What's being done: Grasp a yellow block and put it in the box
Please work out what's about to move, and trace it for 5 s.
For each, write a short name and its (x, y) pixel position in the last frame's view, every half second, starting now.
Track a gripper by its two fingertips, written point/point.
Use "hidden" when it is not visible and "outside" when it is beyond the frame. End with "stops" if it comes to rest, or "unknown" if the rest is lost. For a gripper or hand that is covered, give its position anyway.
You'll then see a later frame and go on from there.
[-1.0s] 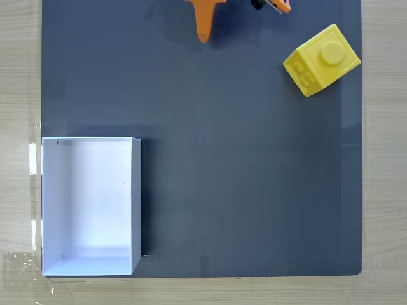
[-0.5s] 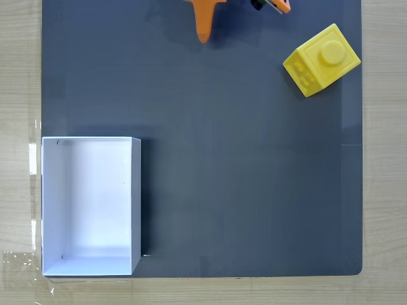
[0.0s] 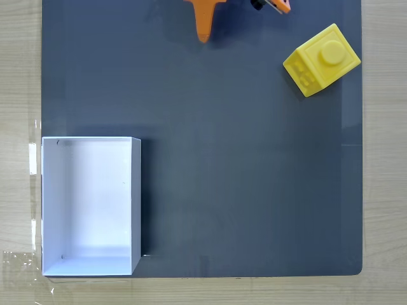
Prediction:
yellow block: (322, 60) (322, 60) (322, 60) (322, 60) (321, 59) (324, 65) (359, 113) (247, 212) (105, 243) (72, 219) (86, 208)
gripper: (205, 43)/(206, 44) (233, 44)/(234, 46) (300, 11)/(344, 54) (295, 25)/(341, 62) (292, 40)/(332, 72) (294, 42)/(319, 62) (318, 75)/(348, 95) (295, 207)/(350, 252) (83, 227)/(76, 273) (80, 201)/(71, 236) (99, 189)/(94, 220)

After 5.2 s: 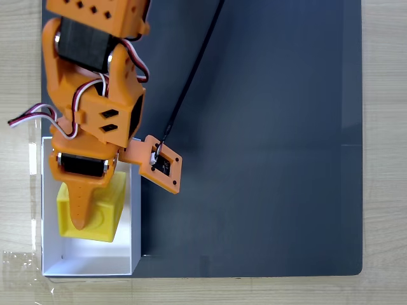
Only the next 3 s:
yellow block: (92, 205) (94, 210) (95, 218) stops
gripper: (100, 191)/(97, 223) (101, 191)/(98, 241) (95, 219)/(84, 277) (122, 119)/(121, 121) (232, 37)/(232, 38) (205, 45)/(206, 46) (205, 34)/(205, 34)

